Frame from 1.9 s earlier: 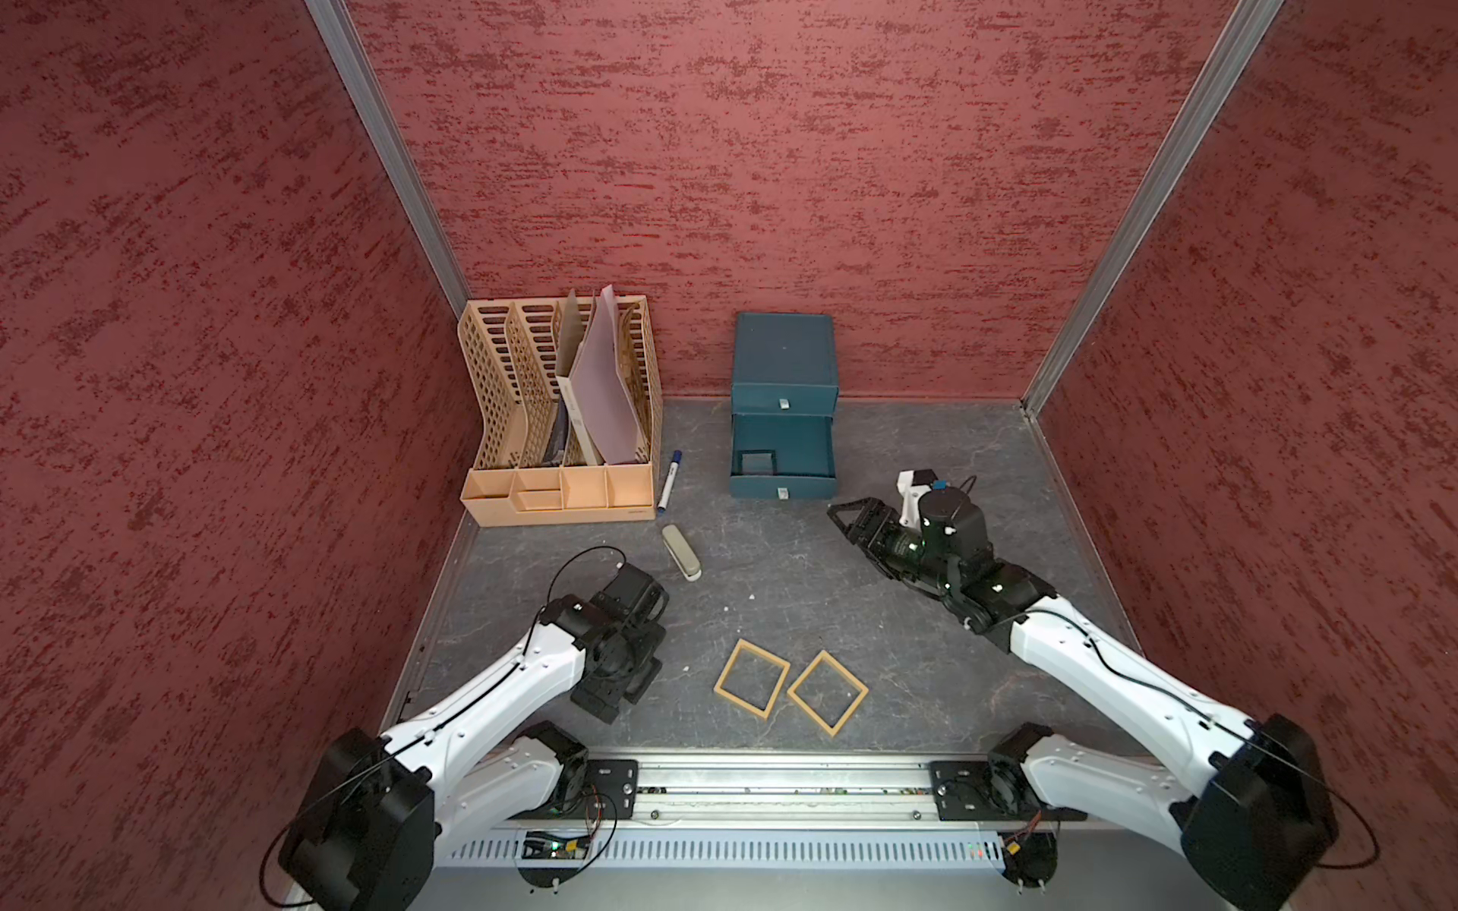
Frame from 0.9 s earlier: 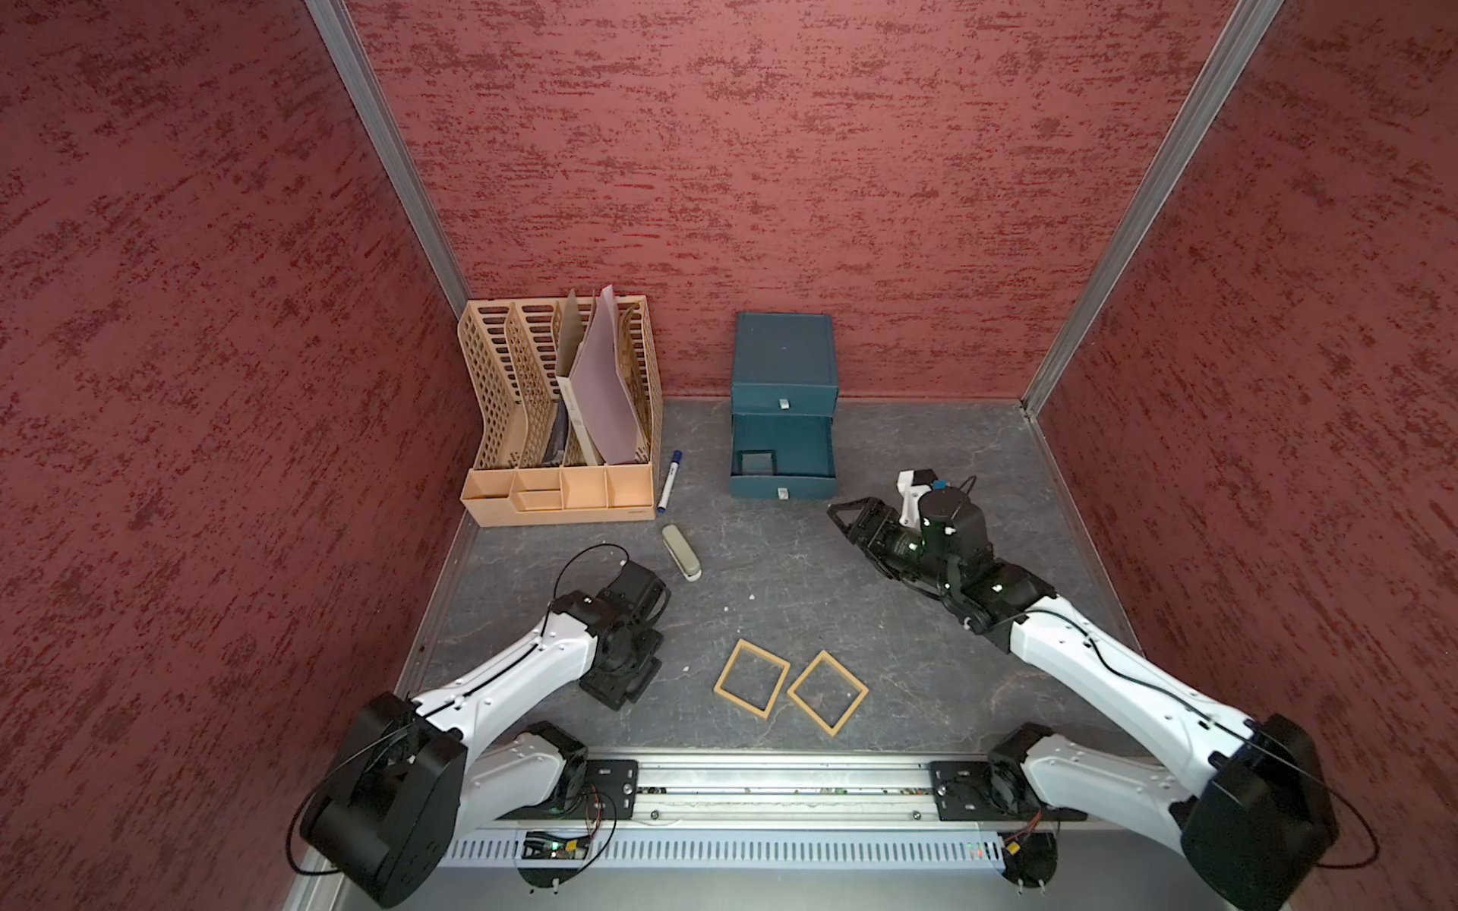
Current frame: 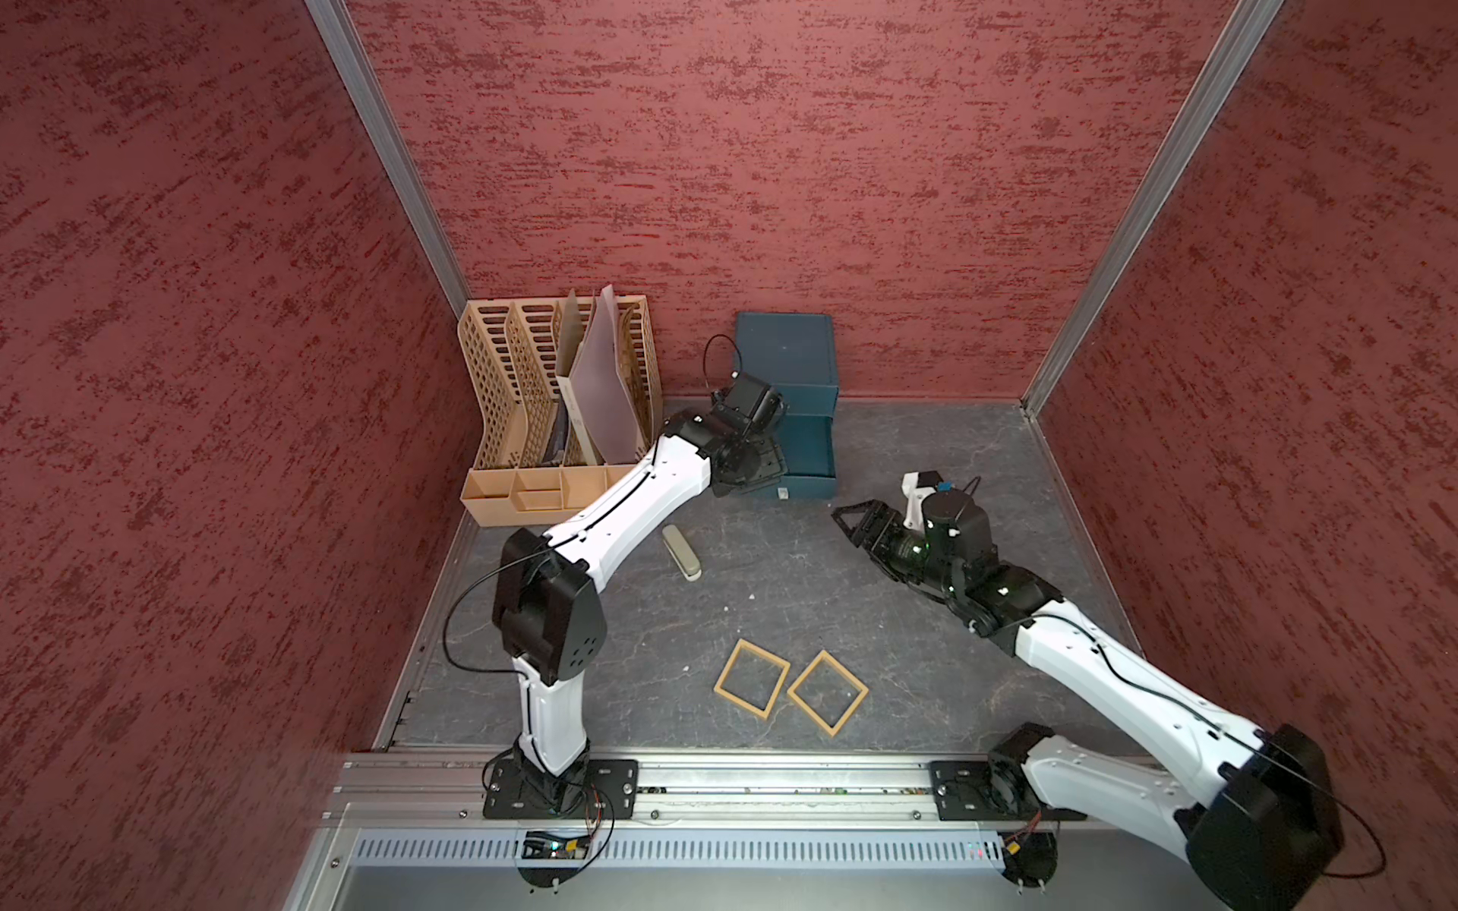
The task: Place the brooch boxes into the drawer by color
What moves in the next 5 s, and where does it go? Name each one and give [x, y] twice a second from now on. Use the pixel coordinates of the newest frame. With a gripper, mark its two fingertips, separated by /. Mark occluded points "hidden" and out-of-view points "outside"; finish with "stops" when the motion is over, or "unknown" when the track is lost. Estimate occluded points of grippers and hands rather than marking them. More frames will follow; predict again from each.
black square brooch box: [738, 469] [791, 440] [806, 444] [806, 449] [806, 455] [806, 461] [805, 462] [804, 462] [804, 461] [803, 451] [800, 431]
black square brooch box: hidden [756, 462] [756, 462] hidden hidden hidden [756, 462] [756, 462] [756, 461] [756, 450] [754, 429]
robot's left gripper: [736, 477]/[776, 464] [777, 439]/[816, 431] [788, 448]/[826, 443] [787, 455]/[824, 452] [785, 460]/[824, 456] [784, 454]/[833, 449] [701, 369]/[744, 345] [715, 395]/[748, 371] stops
robot's right gripper: [834, 514]/[858, 537] [834, 514]/[858, 537] [837, 517]/[861, 539] [838, 516]/[862, 539] [838, 516]/[862, 539] [834, 517]/[858, 540] [804, 504]/[815, 528] [795, 488]/[799, 513] [785, 479]/[786, 499] [785, 488]/[785, 489] [778, 456]/[778, 457]

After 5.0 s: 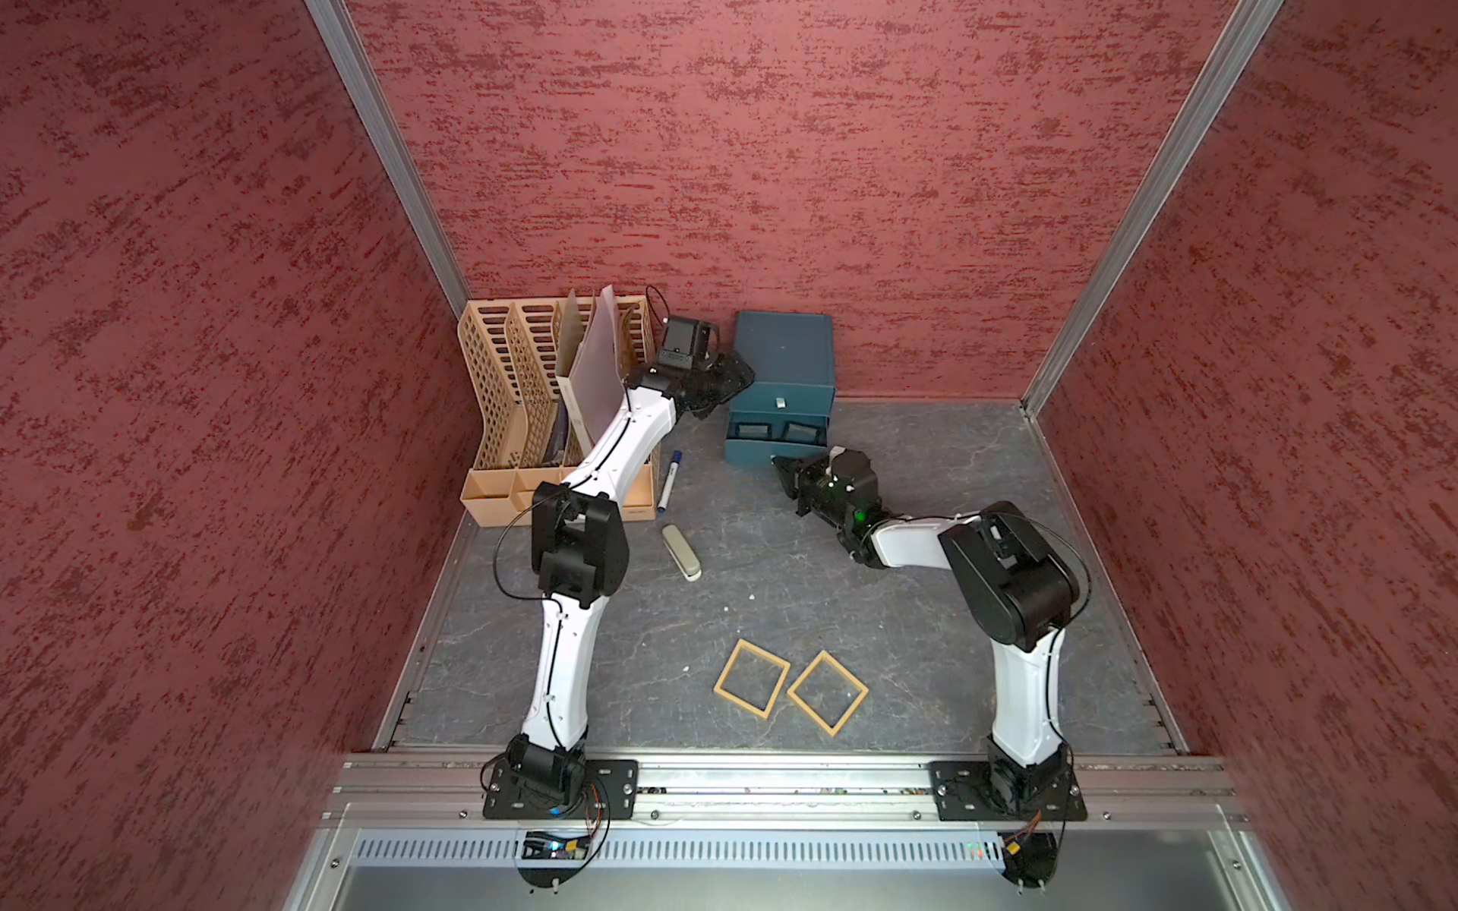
teal drawer: hidden [779, 437] [779, 437] [779, 437] [779, 437] [779, 437] [779, 437] [779, 442] [777, 467] [777, 480] [777, 485]
robot's right gripper: [778, 458]/[778, 459] [783, 436]/[783, 437] [785, 430]/[785, 431] [790, 422]/[788, 444] [795, 444]/[794, 467] [785, 450]/[784, 469] [780, 450]/[779, 458] [779, 456]/[779, 458] [777, 496]/[777, 497] [778, 515]/[778, 516] [776, 517]/[776, 527]

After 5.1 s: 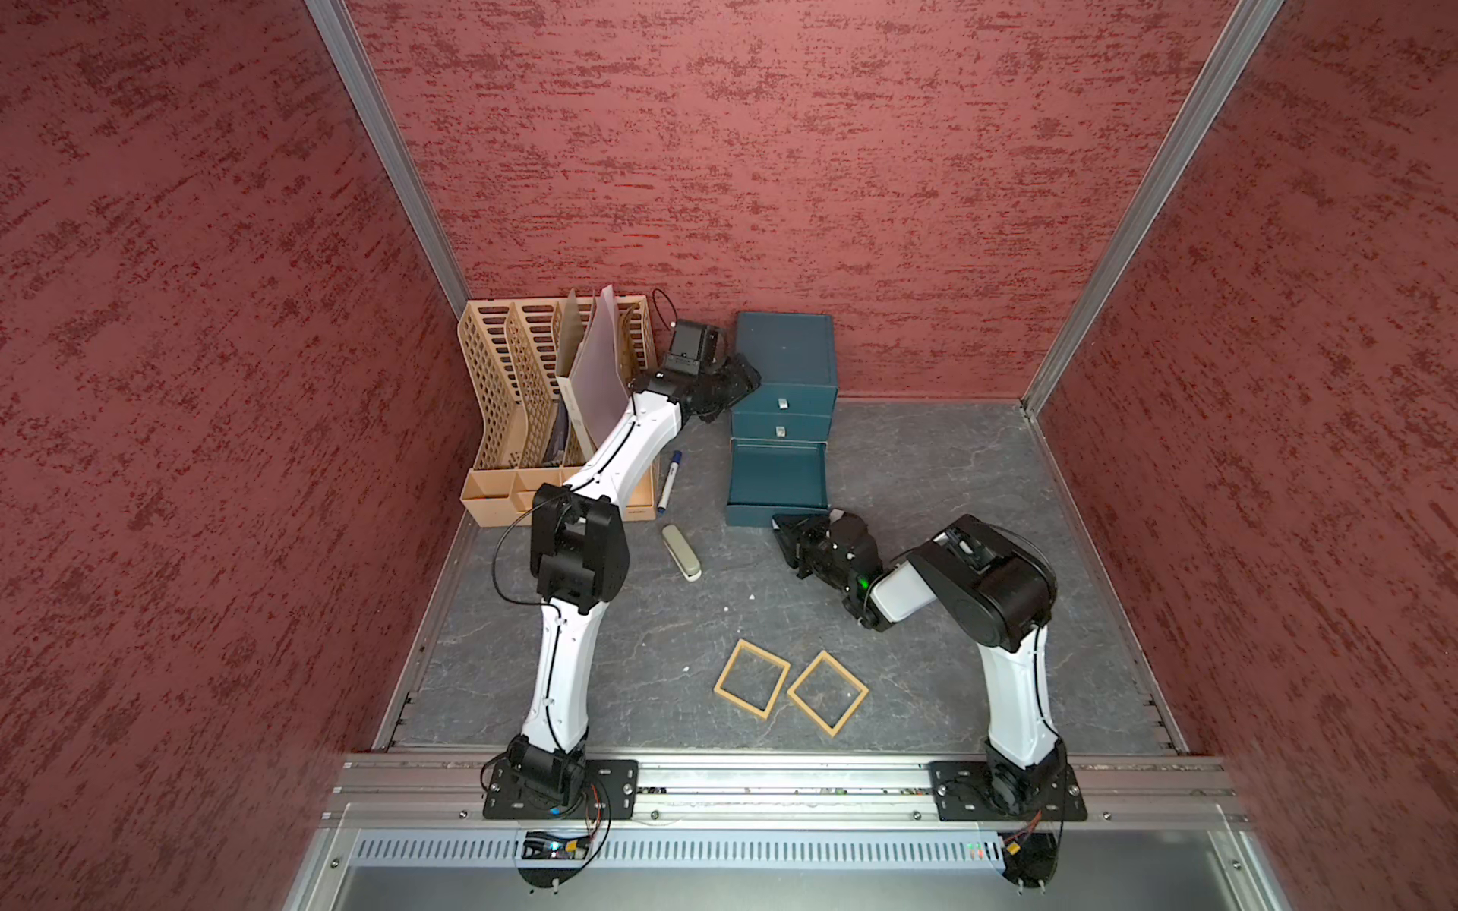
wooden square brooch box: [827, 692] [827, 692] [827, 692] [827, 692] [827, 692] [827, 692] [827, 691] [828, 679] [824, 635] [800, 546] [783, 492]
robot's left gripper: [729, 399]/[760, 377] [727, 395]/[759, 372] [717, 387]/[752, 362] [705, 447]/[740, 425] [692, 491]/[729, 471] [693, 508]/[730, 488] [692, 524]/[730, 504] [694, 525]/[732, 505] [694, 529]/[732, 509] [687, 543]/[723, 521] [680, 551]/[715, 527]
robot's right gripper: [776, 515]/[776, 529] [780, 502]/[779, 527] [790, 505]/[796, 530] [794, 521]/[809, 540] [832, 584]/[854, 586] [843, 656]/[863, 651] [843, 680]/[857, 675] [847, 675]/[854, 672] [859, 654]/[864, 652] [823, 545]/[827, 544] [808, 479]/[812, 479]

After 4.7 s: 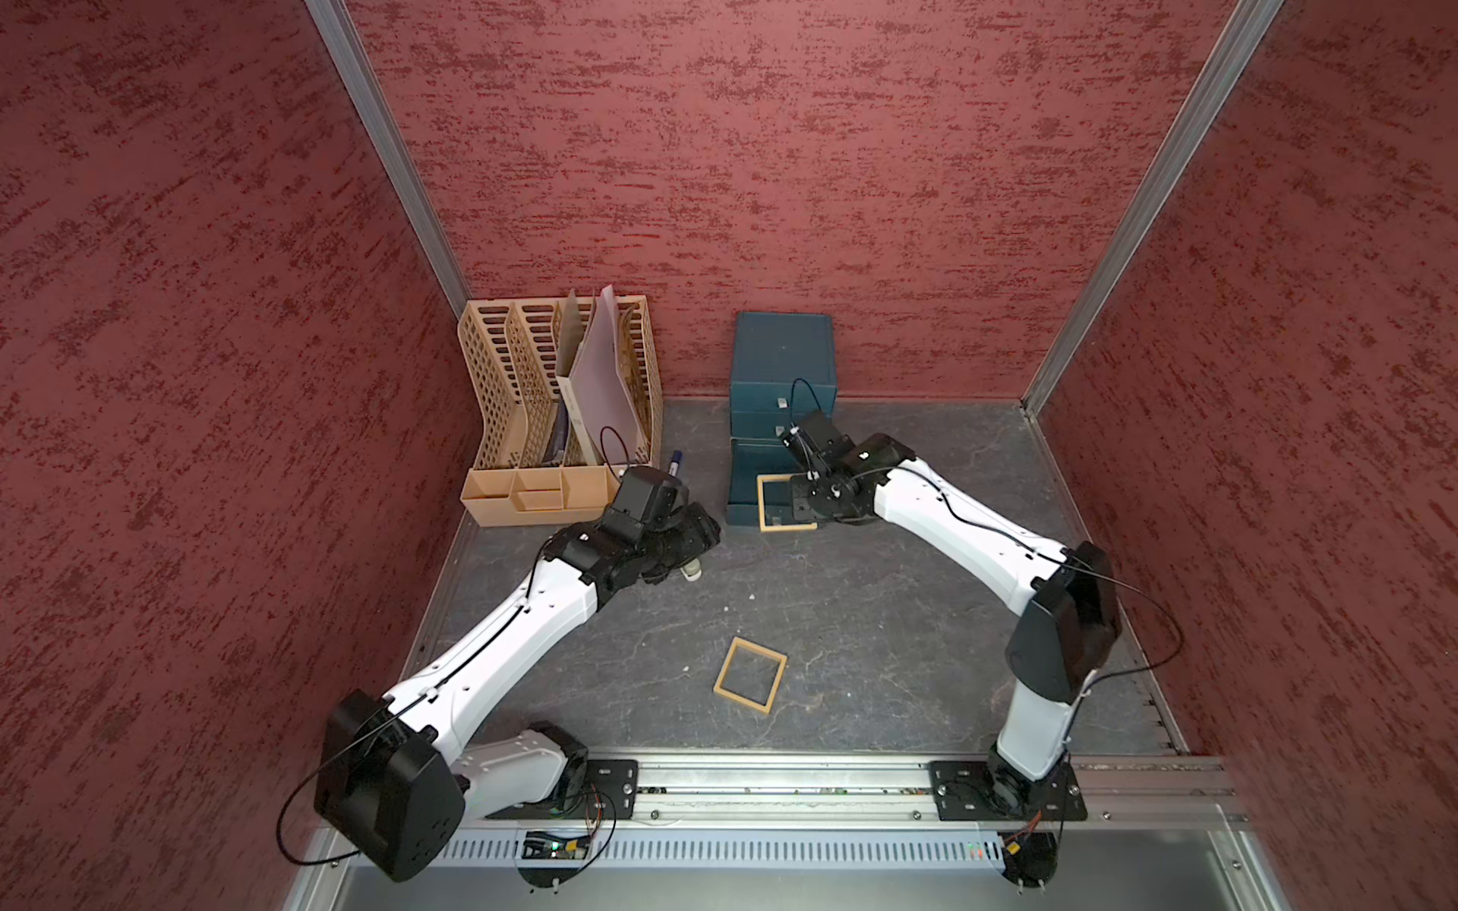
wooden square brooch box: [786, 503] [781, 484] [777, 470] [779, 477] stops
robot's left gripper: [682, 552]/[718, 529] [681, 552]/[716, 528] [683, 552]/[719, 528] [685, 547]/[721, 523] [686, 545]/[721, 521] [685, 543]/[721, 518] [678, 560]/[713, 536] [646, 572]/[679, 543] stops
robot's right gripper: [812, 506]/[816, 505] [807, 472]/[811, 472] [802, 475]/[806, 475] [802, 479]/[806, 479] [797, 481]/[807, 481] [795, 478]/[808, 480] [761, 522]/[780, 517] [749, 625]/[764, 611] [758, 650]/[769, 636] [760, 654]/[769, 644] [761, 658]/[768, 650]

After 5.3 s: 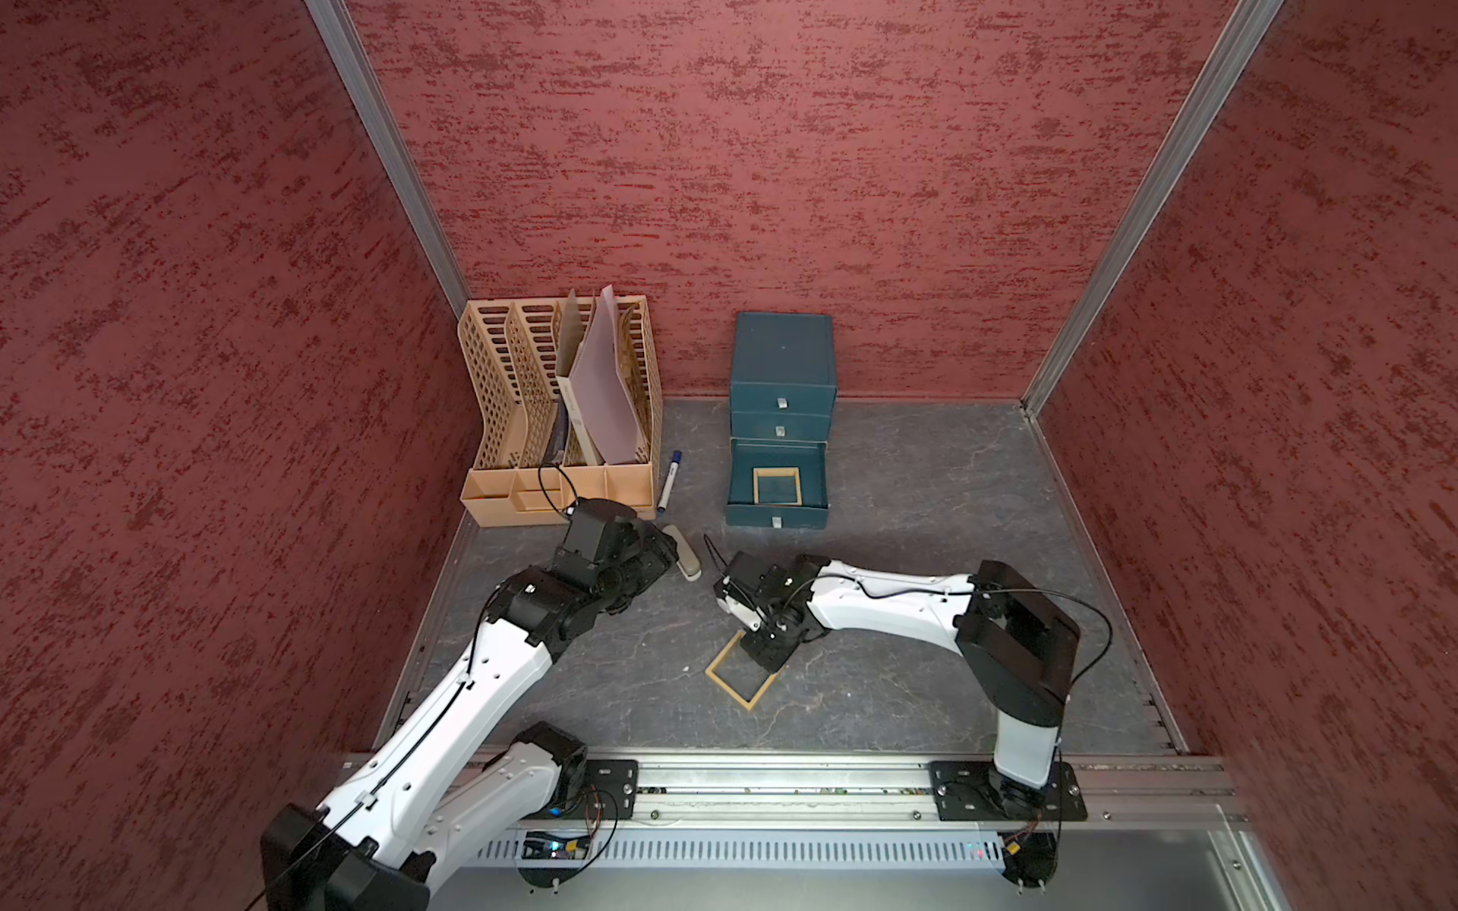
wooden square brooch box: [745, 667] [752, 651] [770, 531] [786, 471] [781, 462] [779, 465] [777, 473] stops
robot's left gripper: [641, 573]/[674, 543] [647, 574]/[679, 545] [657, 577]/[690, 549] [659, 575]/[692, 547] [659, 565]/[692, 537] [650, 542]/[682, 513] stops
robot's right gripper: [763, 658]/[768, 653] [772, 643]/[776, 640] [796, 532]/[801, 531] [811, 476]/[815, 476] [805, 468]/[809, 468] [802, 471]/[806, 471] [799, 471]/[803, 471] [801, 481]/[805, 481] [799, 478]/[803, 478] [800, 486]/[804, 486] [791, 476]/[814, 477]

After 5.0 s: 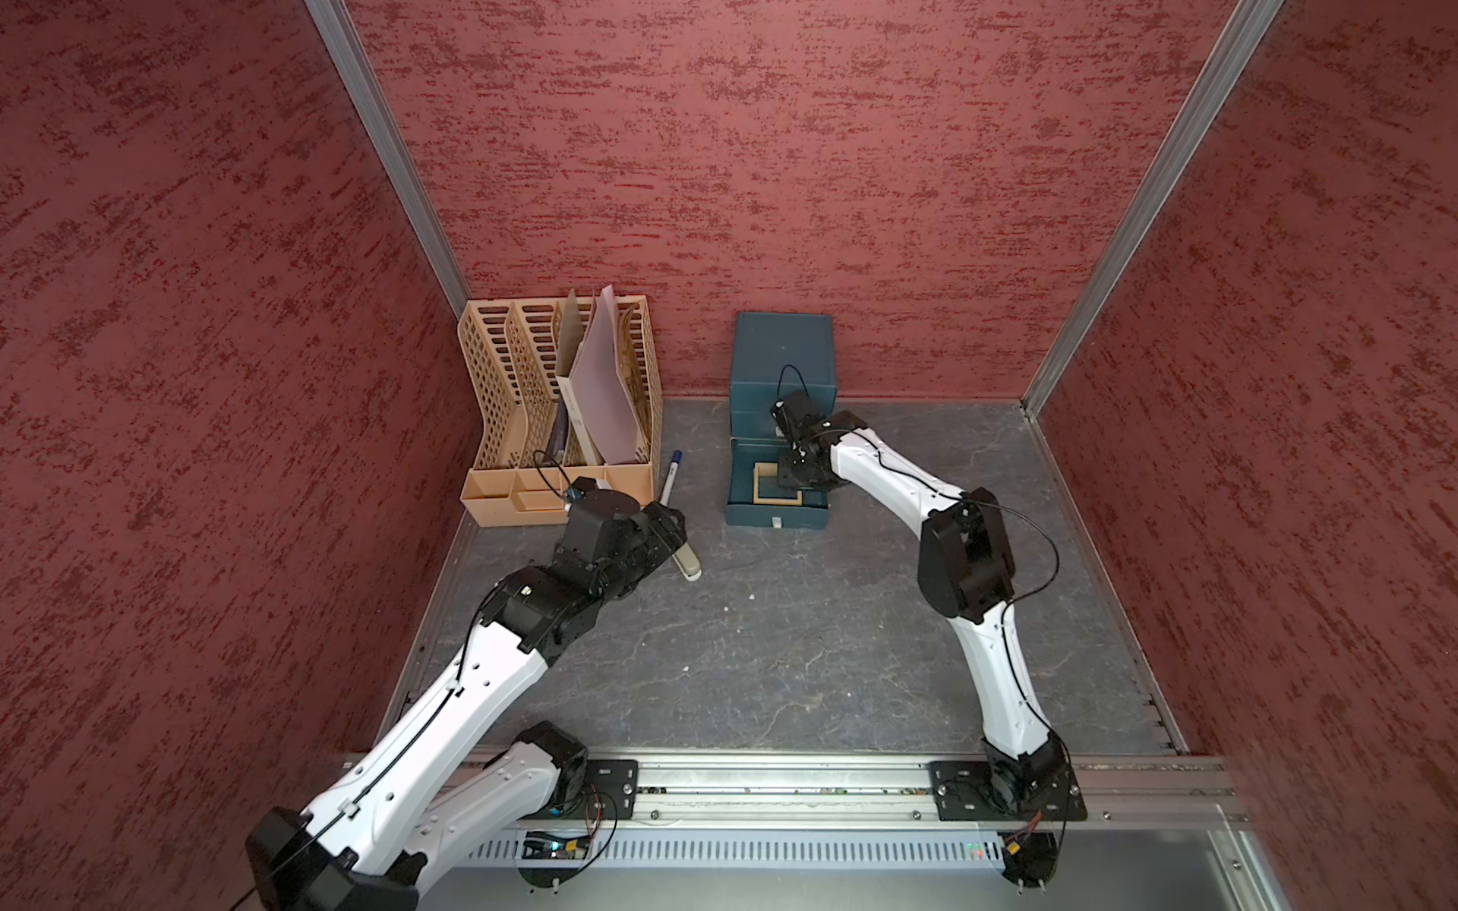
teal drawer: [777, 485] [777, 485] [777, 485] [777, 485] [777, 485] [777, 483] [777, 481] [779, 468] [779, 456] [779, 447] [779, 440]
wooden square brooch box: [777, 487] [777, 487] [777, 487] [777, 487] [777, 487] [777, 487] [777, 485] [779, 470] [779, 453] hidden hidden
wooden square brooch box: [777, 483] [777, 483] [777, 483] [777, 483] [777, 483] [777, 482] [777, 481] [779, 466] [779, 449] [779, 436] hidden
robot's left gripper: [649, 546]/[682, 517] [669, 486]/[703, 455] [705, 404]/[735, 378] [716, 395]/[744, 373] stops
robot's right gripper: [791, 479]/[814, 480] [794, 471]/[816, 479] [787, 514]/[799, 534] [783, 521]/[788, 543] [783, 520]/[785, 539] [778, 519]/[778, 530] [778, 518]/[777, 519] [782, 500]/[782, 501] [784, 479]/[783, 480] [784, 464]/[784, 465] [784, 455]/[784, 456]

